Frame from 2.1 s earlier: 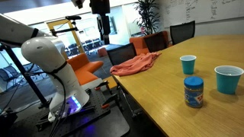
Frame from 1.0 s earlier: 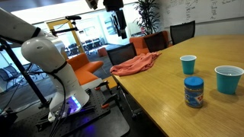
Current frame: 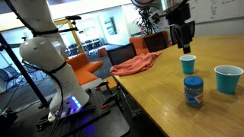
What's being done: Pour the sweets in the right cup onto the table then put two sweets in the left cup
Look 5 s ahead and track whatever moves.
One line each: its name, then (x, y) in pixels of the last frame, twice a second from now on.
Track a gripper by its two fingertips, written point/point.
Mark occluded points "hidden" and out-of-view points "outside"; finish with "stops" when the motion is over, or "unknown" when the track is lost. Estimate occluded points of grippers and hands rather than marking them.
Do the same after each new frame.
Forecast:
teal plastic cup: (228, 79) (228, 79) (228, 79) (228, 79) (228, 79) (228, 79) (228, 79) (228, 79) (228, 79) (229, 78) (231, 72)
gripper: (187, 53)/(181, 48) (220, 62)/(214, 54) (228, 70)/(224, 60) (224, 73)/(222, 64) (219, 76)/(219, 67) (219, 78)/(220, 69) (220, 79)/(223, 69) (223, 83)/(227, 73) (225, 84)/(228, 78) (228, 81)/(228, 80) (235, 74)/(235, 73)

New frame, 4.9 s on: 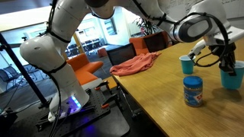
teal plastic cup: (233, 75) (222, 57) (194, 58) (178, 60) (168, 63) (165, 64) stops
gripper: (234, 76)/(234, 76) (228, 58)/(228, 58) (197, 55)/(197, 54) (175, 60)/(175, 60) (167, 60)/(167, 60) (165, 61)/(165, 61) (165, 60)/(165, 60) (163, 62)/(163, 62) (163, 62)/(163, 62) (164, 59)/(164, 60) (163, 57)/(164, 57)

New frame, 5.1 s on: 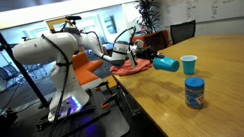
teal plastic cup: (166, 64) (166, 62) (167, 61) (169, 64) (171, 64) (174, 57) (178, 47) (188, 39) (198, 39) (203, 44) (206, 49)
green and white wrapped sweet: hidden hidden hidden (166, 81) (176, 92) stops
green and white wrapped sweet: hidden hidden hidden (155, 75) (143, 84) (137, 86) stops
green and white wrapped sweet: hidden hidden hidden (156, 76) (152, 81) stops
gripper: (163, 57)/(163, 57) (163, 55)/(163, 55) (163, 52)/(164, 52) (166, 56)/(166, 57) (170, 59)/(170, 59) (171, 50)/(172, 51) (176, 43)/(176, 43) (188, 36)/(188, 36) (200, 37)/(200, 37) (204, 45)/(204, 45) (205, 50)/(205, 50)

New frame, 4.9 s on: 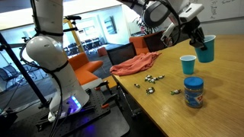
teal plastic cup: (205, 48) (213, 52) (219, 63) (224, 73) (227, 77) (229, 78) stops
gripper: (206, 50)/(206, 49) (212, 54)/(212, 54) (221, 67)/(221, 67) (224, 77)/(225, 76) (227, 79)/(229, 74) (226, 63)/(231, 52) (197, 53)/(196, 44) (161, 63)/(163, 55) (156, 74)/(161, 64) (162, 82)/(170, 74) (169, 88)/(176, 80)

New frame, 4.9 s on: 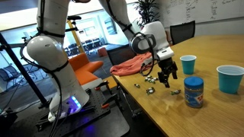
green and white wrapped sweet: (176, 92) (176, 92) (177, 91) (181, 91) (183, 86) (183, 70) (183, 51) hidden hidden hidden hidden
gripper: (168, 87)/(175, 79) (171, 92)/(178, 84) (171, 93)/(177, 87) (176, 92)/(177, 90) (177, 89)/(177, 89) (177, 62)/(177, 62) (176, 50)/(176, 50) (181, 53)/(181, 53) (181, 53)/(183, 48) (169, 57)/(170, 50) (154, 65)/(154, 58)

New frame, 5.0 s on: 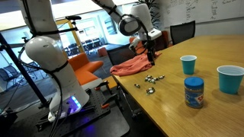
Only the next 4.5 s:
green and white wrapped sweet: (161, 77) (161, 77) (161, 77) (161, 77) (161, 77) (162, 78) (167, 64) (178, 48) (184, 54) hidden
gripper: (154, 65)/(154, 58) (154, 68)/(155, 61) (158, 74)/(159, 67) (159, 78)/(159, 71) (161, 80)/(160, 75) (163, 79)/(162, 77) (168, 66)/(168, 64) (181, 48)/(181, 47) (185, 52)/(184, 50) (187, 53)/(186, 47)

